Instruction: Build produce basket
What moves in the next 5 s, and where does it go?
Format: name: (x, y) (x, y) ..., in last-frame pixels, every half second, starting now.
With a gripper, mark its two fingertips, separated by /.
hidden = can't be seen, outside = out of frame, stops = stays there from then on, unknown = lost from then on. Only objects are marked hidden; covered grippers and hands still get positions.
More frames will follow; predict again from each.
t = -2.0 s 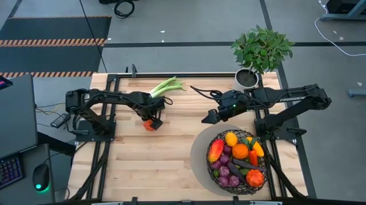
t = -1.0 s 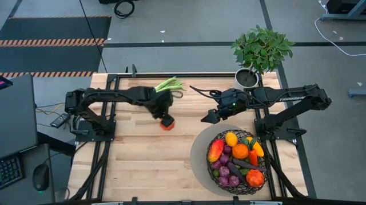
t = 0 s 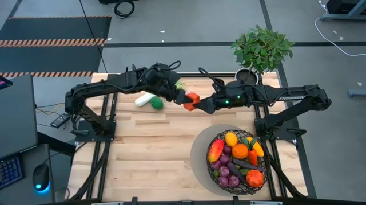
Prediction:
small orange pumpkin: (192, 101) (196, 96) (197, 98) (198, 99) (210, 112) (232, 143) (242, 171) (244, 174) (245, 183) (246, 186) (246, 187)
robot's left gripper: (187, 98)/(192, 100) (190, 94)/(196, 96) (192, 97)/(197, 98) (191, 95)/(196, 97) (183, 89)/(186, 92) (181, 82)/(184, 86) (182, 82)/(184, 89) (184, 88)/(185, 95) (184, 95)/(187, 101) (181, 103)/(185, 109) (154, 87)/(160, 93)
robot's right gripper: (193, 105)/(199, 102) (191, 100)/(197, 96) (192, 98)/(195, 94) (192, 100)/(196, 96) (199, 113)/(203, 109) (232, 147)/(237, 144) (238, 174)/(247, 171) (239, 175)/(253, 169) (240, 191)/(251, 182) (241, 192)/(252, 183) (230, 171)/(237, 165)

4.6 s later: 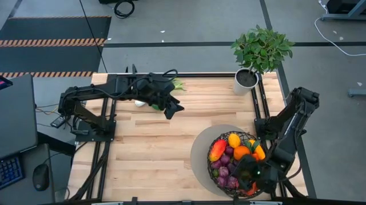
robot's left gripper: (180, 102)/(184, 108) (153, 83)/(159, 88) (152, 85)/(157, 89) (154, 89)/(158, 93) (155, 96)/(155, 103) (159, 95)/(156, 103) (156, 101)/(153, 108) (159, 97)/(156, 105) (163, 100)/(158, 107) stops
robot's right gripper: (239, 188)/(249, 180) (225, 162)/(232, 156) (210, 125)/(219, 123) (208, 121)/(217, 118) (209, 125)/(217, 120) (212, 129)/(219, 122) (211, 128)/(219, 122) (211, 127)/(219, 122) (209, 125)/(218, 120) stops

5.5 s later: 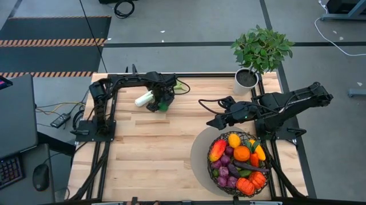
green avocado: (163, 105) (164, 107) (171, 109) (195, 110) (207, 116) (206, 114) (210, 117) (231, 140) (243, 162) (244, 169) (243, 171)
robot's left gripper: (165, 101)/(158, 110) (164, 105)/(161, 112) (166, 104)/(165, 112) (196, 106)/(195, 116) (205, 109)/(206, 120) (205, 109)/(206, 120) (204, 101)/(206, 115) (189, 84)/(195, 94) (188, 85)/(196, 92) (167, 88)/(176, 95) (148, 80)/(155, 87)
robot's right gripper: (207, 123)/(215, 120) (207, 123)/(215, 118) (216, 128)/(224, 123) (226, 120)/(233, 116) (209, 115)/(213, 111) (201, 118)/(208, 114) (204, 115)/(211, 113) (226, 139)/(232, 137) (245, 163)/(252, 156) (245, 168)/(253, 158) (242, 164)/(252, 157)

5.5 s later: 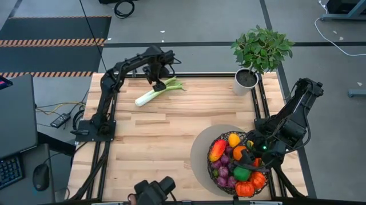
celery bunch: (159, 92) (159, 92) (159, 92) (159, 92) (161, 93) (164, 93) (178, 90) (202, 95) (211, 102) (218, 105) (218, 100)
robot's left gripper: (150, 85)/(155, 92) (152, 84)/(158, 91) (145, 90)/(151, 96) (148, 93)/(154, 99) (151, 98)/(154, 102) (151, 99)/(152, 101) (168, 96)/(170, 99) (195, 107)/(196, 109) (204, 116)/(205, 119) (209, 120)/(210, 122) (210, 116)/(212, 118)
robot's right gripper: (240, 162)/(252, 158) (239, 161)/(252, 158) (240, 161)/(252, 158) (238, 161)/(251, 158) (236, 162)/(249, 160) (237, 162)/(248, 159) (236, 148)/(246, 146) (226, 125)/(234, 121) (215, 115)/(219, 109) (215, 117)/(216, 111) (209, 103)/(211, 98)

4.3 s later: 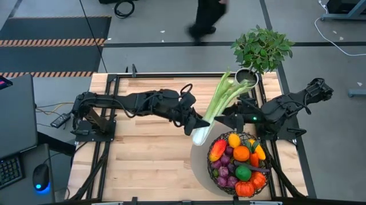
celery bunch: (217, 107) (218, 102) (217, 99) (215, 96) (216, 100) (227, 120) (242, 153) (229, 159) (230, 155) (226, 157) (227, 157)
robot's left gripper: (208, 121)/(209, 124) (209, 117)/(211, 120) (210, 114)/(212, 117) (207, 109)/(211, 114) (208, 112)/(211, 118) (193, 115)/(195, 121) (185, 97)/(187, 103) (185, 87)/(187, 93) stops
robot's right gripper: (214, 117)/(217, 111) (213, 106)/(215, 100) (199, 103)/(201, 98) (202, 100)/(203, 97) (202, 101)/(203, 100) (216, 125)/(216, 124) (232, 154)/(233, 154) (221, 162)/(222, 163) (224, 157)/(227, 157) (222, 165)/(231, 163) (233, 160)/(242, 159)

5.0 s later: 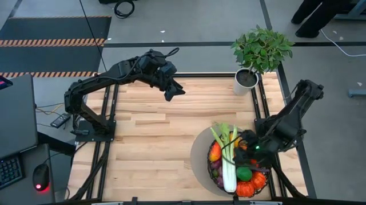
robot's left gripper: (183, 88)/(185, 93) (173, 113)/(176, 117) (180, 131)/(182, 136) (186, 138)/(186, 141) (190, 144)/(190, 144) (191, 144)/(191, 144) (188, 123)/(188, 123) (174, 98)/(174, 98) (155, 97)/(155, 97) (147, 102)/(147, 102) (147, 109)/(147, 109)
robot's right gripper: (233, 160)/(242, 159) (259, 154)/(268, 150) (273, 151)/(283, 145) (272, 154)/(277, 150) (271, 155)/(272, 155) (274, 155)/(274, 154) (261, 146)/(261, 146) (242, 129)/(242, 129) (226, 117)/(226, 117) (212, 111)/(212, 111) (206, 99)/(206, 99)

